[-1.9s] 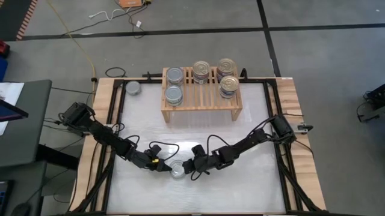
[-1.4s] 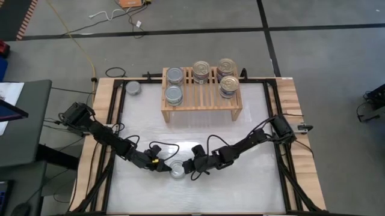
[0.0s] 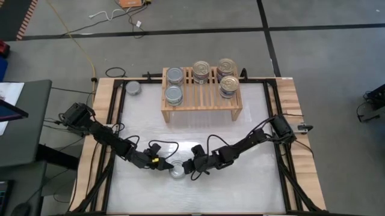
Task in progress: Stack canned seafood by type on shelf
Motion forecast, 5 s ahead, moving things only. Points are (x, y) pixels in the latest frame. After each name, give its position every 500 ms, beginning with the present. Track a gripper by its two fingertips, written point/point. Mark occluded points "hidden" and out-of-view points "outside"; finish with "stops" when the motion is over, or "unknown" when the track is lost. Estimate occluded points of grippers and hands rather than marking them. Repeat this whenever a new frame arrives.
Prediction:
right gripper: (182, 166)/(182, 164) (182, 166)/(182, 164) (182, 166)/(182, 164) (182, 166)/(182, 164) (182, 164)/(182, 163) (182, 164)/(182, 163) (182, 164)/(182, 163) (182, 164)/(182, 163) (183, 164)/(184, 163) (197, 167)/(198, 166) (219, 172)/(219, 171)

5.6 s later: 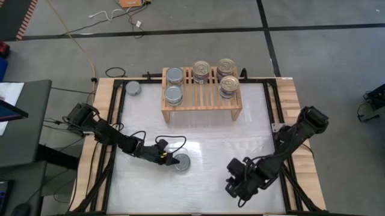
flat silver can: (182, 163) (185, 164) (193, 165) (184, 157) (177, 149) (179, 144) (181, 139) stops
left gripper: (180, 162)/(179, 162) (183, 164)/(182, 164) (191, 164)/(189, 164) (182, 155)/(180, 156) (175, 148)/(174, 149) (177, 143)/(176, 144) (179, 138)/(177, 139) (179, 137)/(178, 138) stops
right gripper: (226, 181)/(227, 179) (227, 181)/(227, 179) (229, 186)/(230, 184) (246, 183)/(247, 180) (207, 161)/(211, 162) (197, 152)/(201, 153) (186, 142)/(191, 144) (183, 139)/(187, 141) stops

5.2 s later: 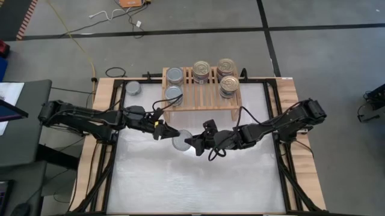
flat silver can: (182, 140) (198, 135) (212, 126) (208, 106) (202, 101) (199, 101) (199, 100) stops
left gripper: (180, 134)/(174, 137) (166, 129)/(162, 127) (156, 126)/(154, 121) (159, 129)/(156, 123) (158, 132)/(156, 125) (157, 134)/(155, 127) stops
right gripper: (184, 140)/(186, 142) (200, 136)/(202, 137) (213, 127)/(215, 128) (209, 107)/(210, 109) (202, 101)/(203, 104) (199, 101)/(201, 104) (199, 100)/(201, 103) (200, 97)/(201, 101) (202, 92)/(202, 99) (202, 89)/(203, 99) (199, 88)/(206, 98)

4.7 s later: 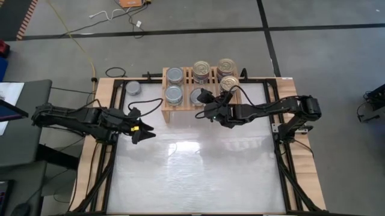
left gripper: (156, 136)/(155, 129) (156, 136)/(155, 129) (156, 136)/(155, 129) (156, 136)/(155, 129) (157, 132)/(155, 127) (158, 131)/(155, 126) (158, 131)/(155, 126) (158, 131)/(155, 126) (160, 130)/(156, 126) (165, 137)/(158, 135) (155, 124)/(149, 123)
right gripper: (202, 88)/(204, 98) (197, 88)/(208, 98) (191, 102)/(204, 104) (194, 115)/(205, 111) (196, 119)/(207, 112) (198, 110)/(209, 105) (199, 108)/(210, 102) (210, 124)/(220, 118) (238, 155)/(244, 146) (250, 175)/(254, 165) (247, 169)/(251, 160)

